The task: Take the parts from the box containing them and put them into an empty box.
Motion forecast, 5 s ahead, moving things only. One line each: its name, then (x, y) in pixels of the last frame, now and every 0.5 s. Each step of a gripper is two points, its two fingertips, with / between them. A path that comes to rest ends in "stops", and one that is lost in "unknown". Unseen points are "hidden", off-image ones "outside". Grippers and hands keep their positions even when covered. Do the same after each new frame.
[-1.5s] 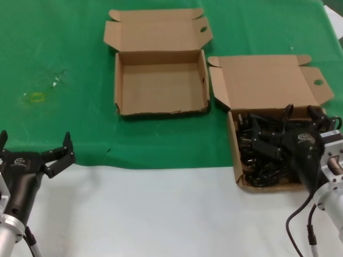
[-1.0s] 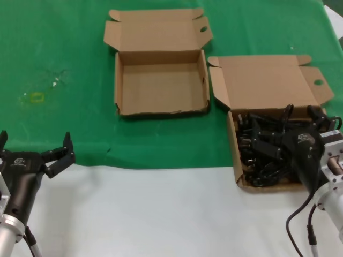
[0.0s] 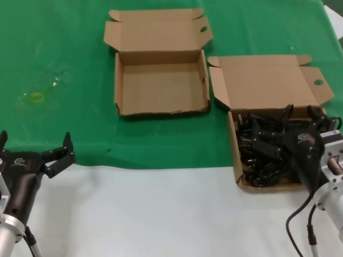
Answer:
robot's left gripper: (2, 136)/(65, 135) (3, 136)/(64, 134) (9, 133)/(60, 132) (23, 129)/(50, 128) (31, 127)/(42, 127) (35, 127)/(39, 127) stops
robot's right gripper: (256, 123)/(309, 110) (256, 123)/(309, 110) (259, 119)/(311, 100) (254, 123)/(286, 74) (296, 138)/(293, 82) (336, 170)/(310, 121) outside/(322, 107) outside/(321, 100) (338, 143)/(319, 102) (327, 140)/(314, 111) (320, 129)/(314, 117)

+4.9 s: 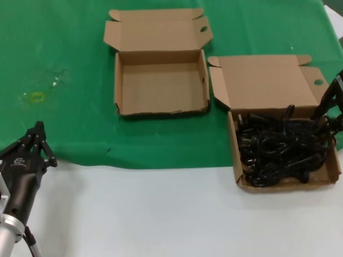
bundled black power cord: (293, 138) (294, 134) (295, 129) (296, 121) (294, 96) (267, 67) (234, 56) (199, 59) (174, 63) (165, 69) (166, 76)
robot's right gripper: (321, 131)/(314, 116) (320, 126)/(317, 119) (320, 122)/(318, 117) (322, 105)/(320, 101) (313, 80)/(311, 74) (287, 49)/(286, 44) (250, 38)/(249, 33) (211, 43)/(209, 38) (185, 45)/(184, 40) (172, 57)/(171, 52) (174, 65)/(173, 60)

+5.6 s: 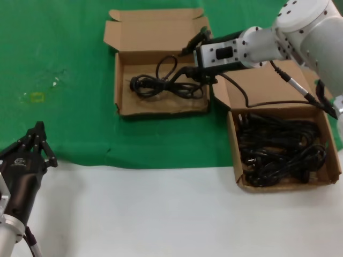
bundled black power cord: (166, 84) (168, 88) (169, 92) stops
robot's left gripper: (35, 127)/(39, 127) (35, 127)/(39, 127) (35, 127)/(39, 127) (35, 127)/(39, 127) (30, 128)/(43, 127) (17, 130)/(54, 129) (8, 134)/(61, 132) (2, 136)/(64, 135) stops
robot's right gripper: (183, 69)/(181, 58) (187, 92)/(185, 67) (194, 102)/(192, 61) (195, 104)/(193, 57) (180, 110)/(184, 63) (166, 115)/(183, 72) (174, 116)/(204, 80) (202, 118)/(242, 92) (243, 122)/(293, 107) (258, 123)/(311, 112) (258, 124)/(311, 112)

